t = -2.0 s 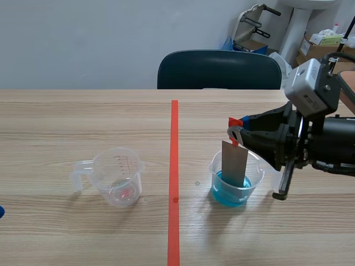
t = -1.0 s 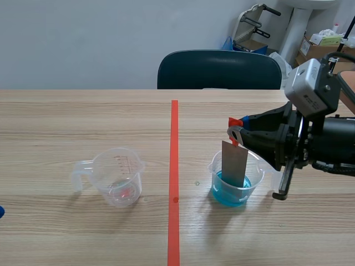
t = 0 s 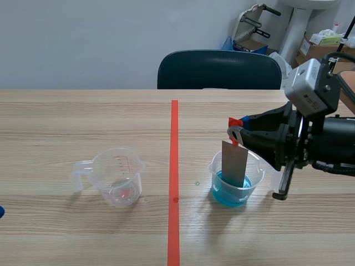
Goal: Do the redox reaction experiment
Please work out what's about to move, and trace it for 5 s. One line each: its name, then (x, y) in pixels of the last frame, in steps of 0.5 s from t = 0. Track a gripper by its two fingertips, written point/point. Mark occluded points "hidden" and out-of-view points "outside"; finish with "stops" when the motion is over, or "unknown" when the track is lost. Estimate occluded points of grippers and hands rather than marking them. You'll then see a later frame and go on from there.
metal strip with red tab: (234, 162) (234, 162) (234, 162) (234, 162) (234, 161) (235, 153) (240, 119) (250, 102) (259, 76) (257, 73) (257, 73)
robot's right gripper: (235, 128)/(235, 127) (235, 128)/(235, 127) (235, 128)/(235, 127) (235, 128)/(235, 127) (235, 128)/(235, 127) (237, 121)/(237, 120) (246, 79)/(246, 78) (256, 50)/(257, 49) (274, 10)/(275, 9) outside outside

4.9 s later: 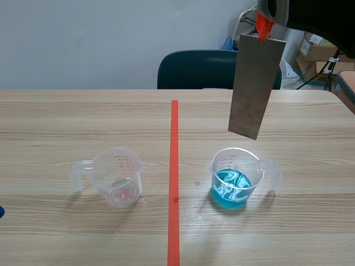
robot's left gripper: outside outside outside outside outside (0, 227)/outside (20, 191)/(20, 191) (115, 132)/(115, 132) (166, 123)/(166, 123) (187, 126)/(187, 126) (200, 130)/(200, 130)

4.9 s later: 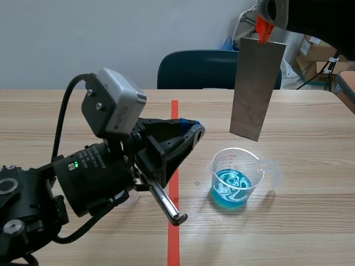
robot's left gripper: (197, 128)/(197, 128) (214, 126)/(214, 126) (223, 128)/(223, 128) (222, 125)/(222, 125) (219, 126)/(219, 126) (172, 145)/(172, 145) (111, 157)/(152, 217) (39, 183)/outside (11, 204)/outside (13, 205)/outside (13, 206)/outside

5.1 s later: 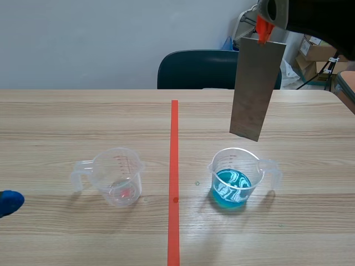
metal strip with red tab: (257, 75) (257, 75) (257, 75) (258, 75) (258, 76) (258, 76) (230, 75) (186, 76) (120, 83) (76, 88) (65, 92)
robot's right gripper: outside outside outside outside outside (272, 1)/(272, 1) (252, 3)/(252, 2) (182, 4)/(182, 3) (100, 13)/(101, 12) (41, 25)/(42, 24) (33, 24)/(33, 23)

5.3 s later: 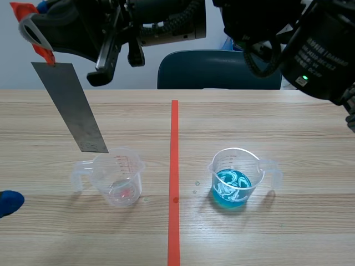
metal strip with red tab: (67, 95) (68, 95) (68, 94) (69, 94) (69, 94) (69, 94) (69, 94) (71, 95) (77, 97) (83, 99) (93, 105)
robot's right gripper: (33, 24)/(34, 24) (34, 25)/(35, 24) (34, 25)/(35, 24) (34, 25)/(35, 24) (34, 25)/(35, 24) (34, 25)/(35, 24) (34, 25)/(35, 24) (34, 25)/(35, 24) (34, 25)/(35, 24) (55, 37)/(56, 36) (71, 52)/(71, 51)

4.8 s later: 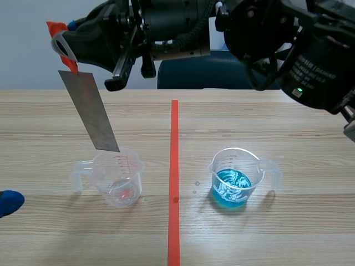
metal strip with red tab: (87, 100) (102, 112) (104, 126) (106, 140) (109, 158) (113, 158) (112, 159) (110, 162) (104, 173) stops
robot's right gripper: (62, 40)/(63, 39) (82, 58)/(83, 57) (80, 79)/(80, 79) (86, 95)/(87, 94) (90, 121)/(90, 120) (97, 124)/(97, 123) (97, 124)/(97, 123) (93, 134)/(101, 114) (75, 149)/(96, 100) stops

